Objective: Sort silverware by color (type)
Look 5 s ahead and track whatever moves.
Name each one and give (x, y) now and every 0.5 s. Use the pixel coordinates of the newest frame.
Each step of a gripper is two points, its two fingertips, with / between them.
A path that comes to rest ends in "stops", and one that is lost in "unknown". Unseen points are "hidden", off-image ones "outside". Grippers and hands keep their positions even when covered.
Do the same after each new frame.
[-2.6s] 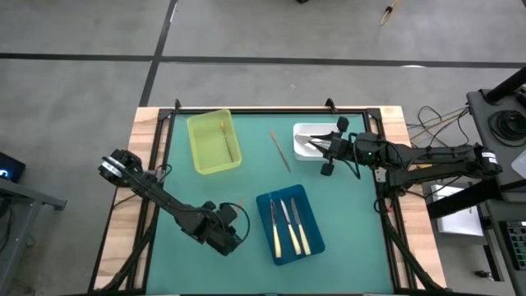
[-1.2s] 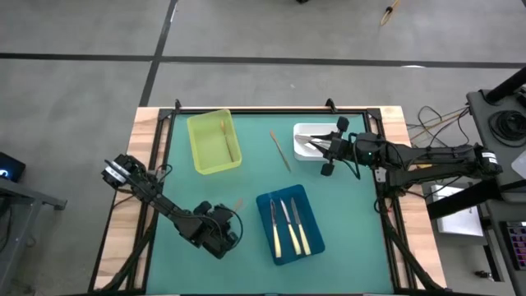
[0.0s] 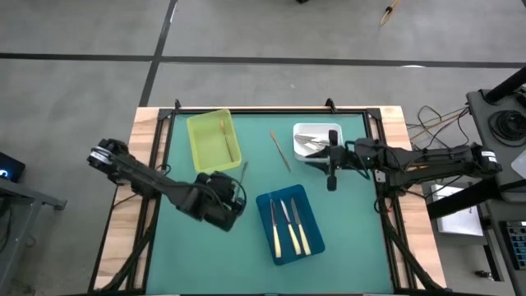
copper knife: (240, 185) (269, 192) (269, 192) (269, 192) (269, 192) (269, 192) (269, 192) (269, 192) (269, 192) (268, 191) (261, 188)
robot's left gripper: (234, 186)/(234, 186) (237, 169)/(237, 169) (228, 151)/(228, 151) (218, 140)/(218, 140) (240, 163)/(240, 163) (245, 198)/(245, 198) (250, 202)/(252, 208) (250, 202)/(254, 211) (250, 203)/(254, 210) (251, 206)/(252, 207) (245, 202)/(245, 202)

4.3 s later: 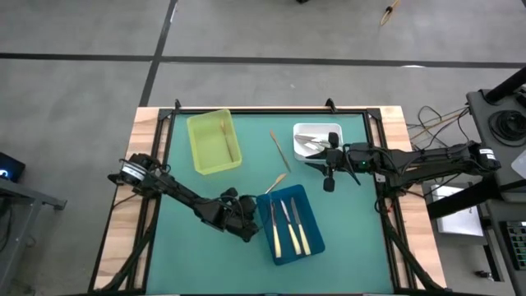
copper knife: (269, 192) (268, 191) (249, 188) (232, 202) (228, 206) (227, 207) (225, 208) (226, 207) (226, 206) (227, 204) (227, 199)
robot's left gripper: (251, 206)/(253, 209) (248, 204)/(248, 204) (234, 200)/(234, 200) (209, 217)/(210, 217) (207, 221)/(210, 226) (221, 216)/(223, 219) (228, 204)/(228, 205) (225, 201)/(229, 209) (222, 203)/(225, 209) (224, 206)/(224, 206) (227, 201)/(227, 201)

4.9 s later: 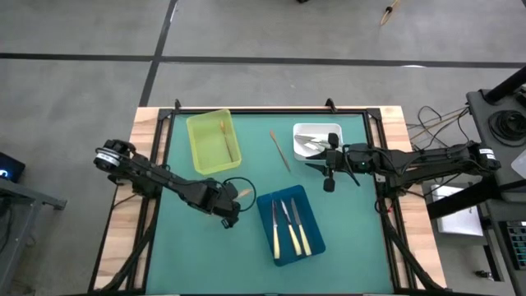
copper knife: (228, 204) (215, 168) (209, 140) (213, 130) (216, 132) (214, 136) (213, 140) (212, 143) stops
robot's left gripper: (227, 204)/(227, 204) (216, 167)/(216, 167) (210, 137)/(210, 137) (214, 130)/(214, 130) (216, 132)/(216, 132) (214, 135)/(214, 135) (213, 139)/(213, 139) (214, 145)/(214, 145) (211, 150)/(211, 150) (210, 150)/(211, 149) (212, 145)/(213, 145)

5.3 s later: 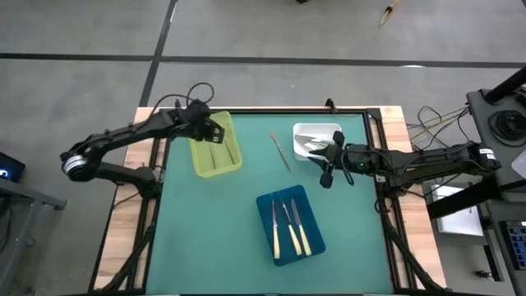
robot's left gripper: (213, 135)/(214, 136) (223, 130)/(224, 131) (237, 133)/(237, 133) (226, 121)/(226, 121) (217, 122)/(217, 122) (215, 127)/(215, 127) stops
robot's right gripper: (307, 157)/(308, 153) (301, 149)/(303, 146) (286, 142)/(287, 140) (271, 132)/(273, 131) (267, 133)/(269, 132) (272, 145)/(273, 143) (276, 143)/(278, 141) (274, 145)/(278, 141) (276, 149)/(280, 144) (275, 150)/(277, 148) (274, 149)/(275, 148)

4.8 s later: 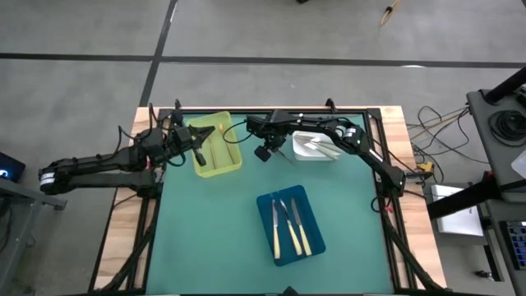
copper knife: (278, 150) (275, 148) (271, 143) (261, 139) (243, 129) (232, 117) (227, 106) (242, 106) (254, 112) (258, 120) (257, 123)
robot's left gripper: (215, 128)/(215, 128) (215, 128)/(215, 128) (215, 128)/(215, 128) (215, 127)/(215, 127) (215, 129)/(215, 129) (215, 130)/(215, 130) (214, 127)/(214, 127) (215, 127)/(215, 127) (224, 130)/(224, 130) (242, 134)/(243, 135) (252, 126)/(258, 135)
robot's right gripper: (274, 149)/(275, 149) (273, 146)/(273, 146) (267, 139)/(267, 139) (259, 133)/(259, 133) (235, 124)/(235, 123) (230, 114)/(230, 114) (229, 107)/(229, 106) (242, 103)/(243, 102) (255, 110)/(255, 109) (259, 117)/(259, 117) (257, 122)/(257, 122)

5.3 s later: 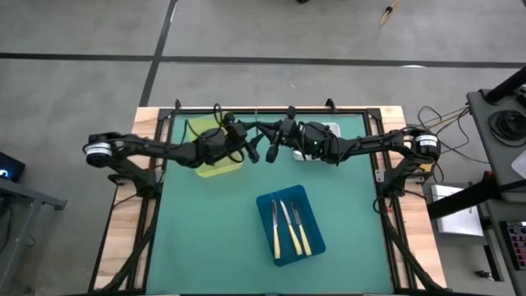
copper knife: (256, 124) (257, 125) (255, 125) (247, 127) (225, 135) (218, 143) stops
robot's left gripper: (260, 123)/(266, 131) (264, 128)/(266, 130) (265, 129)/(265, 129) (255, 131)/(255, 131) (226, 138)/(227, 138) (219, 145)/(219, 145) stops
robot's right gripper: (257, 123)/(257, 123) (258, 122)/(258, 121) (257, 124)/(259, 121) (261, 125)/(266, 118) (272, 129)/(277, 122) (287, 128)/(291, 121) (297, 125)/(301, 119) (303, 121)/(307, 115) (297, 125)/(300, 119) stops

